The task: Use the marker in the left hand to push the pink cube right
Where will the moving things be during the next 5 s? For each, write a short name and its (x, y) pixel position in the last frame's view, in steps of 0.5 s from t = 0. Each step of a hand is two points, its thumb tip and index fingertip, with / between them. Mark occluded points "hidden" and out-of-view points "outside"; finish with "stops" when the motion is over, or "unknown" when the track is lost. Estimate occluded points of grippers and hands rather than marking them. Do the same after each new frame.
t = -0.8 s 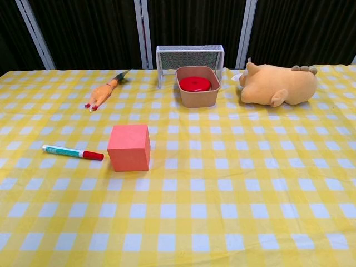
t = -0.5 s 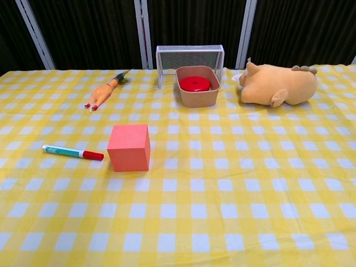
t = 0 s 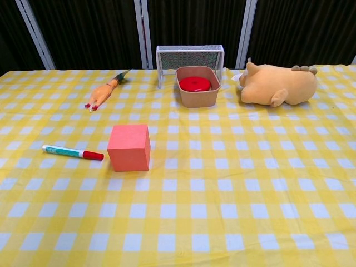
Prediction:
teal marker with red cap: (73, 152) (73, 152) (73, 152) (73, 152) (73, 153) (73, 153) (71, 155) (88, 153) (116, 150) (128, 149) (142, 149)
pink cube: (130, 148) (130, 148) (130, 148) (130, 148) (130, 148) (130, 148) (130, 148) (136, 148) (165, 147) (177, 148) (192, 149)
silver robot hand with black fingers: outside (4, 141)/(18, 115) (32, 145)/(41, 126) (53, 154)/(60, 139) (61, 157)/(65, 145) (63, 159)/(64, 149) (59, 161)/(60, 152) (77, 159)/(77, 150) (108, 155)/(108, 146) (119, 154)/(119, 145) (133, 154)/(133, 145)

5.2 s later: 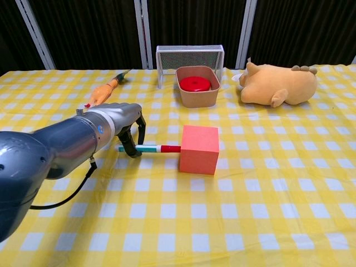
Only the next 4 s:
teal marker with red cap: (149, 149) (174, 152) (170, 151) (187, 151) (211, 157) (220, 159) (196, 155) (136, 146) (97, 150)
pink cube: (199, 150) (227, 154) (227, 154) (241, 155) (265, 161) (279, 164) (285, 165) stops
silver robot hand with black fingers: (140, 155)/(139, 145) (164, 157)/(164, 147) (160, 157)/(161, 146) (176, 156)/(178, 146) (198, 161)/(200, 151) (206, 164)/(209, 153) (184, 160)/(187, 149) (126, 152)/(127, 142) (83, 153)/(87, 143)

